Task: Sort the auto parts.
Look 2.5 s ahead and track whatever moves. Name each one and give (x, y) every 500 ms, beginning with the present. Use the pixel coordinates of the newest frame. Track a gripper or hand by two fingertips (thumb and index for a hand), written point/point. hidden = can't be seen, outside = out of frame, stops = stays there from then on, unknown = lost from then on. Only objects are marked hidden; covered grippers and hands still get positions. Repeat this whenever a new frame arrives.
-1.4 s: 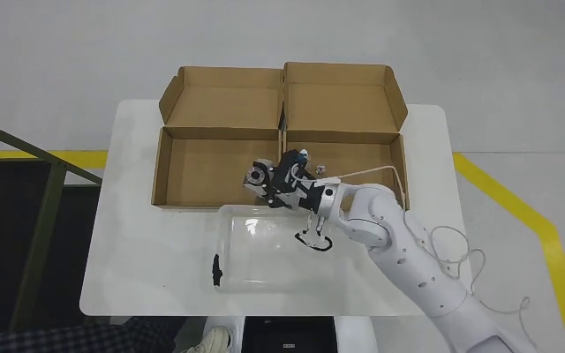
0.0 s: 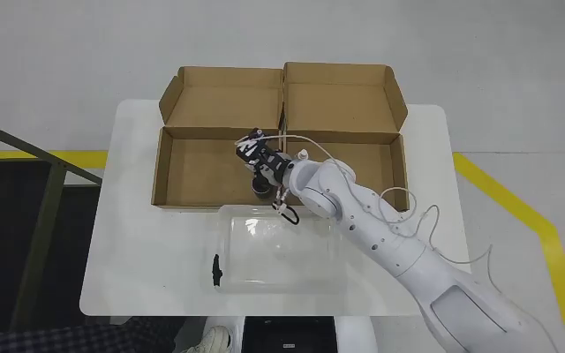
robot's right gripper: (247, 165)/(256, 154) (243, 167)/(256, 152) (230, 171)/(245, 148) (266, 191)/(304, 143) (322, 195)/(372, 154) (368, 209)/(426, 179)

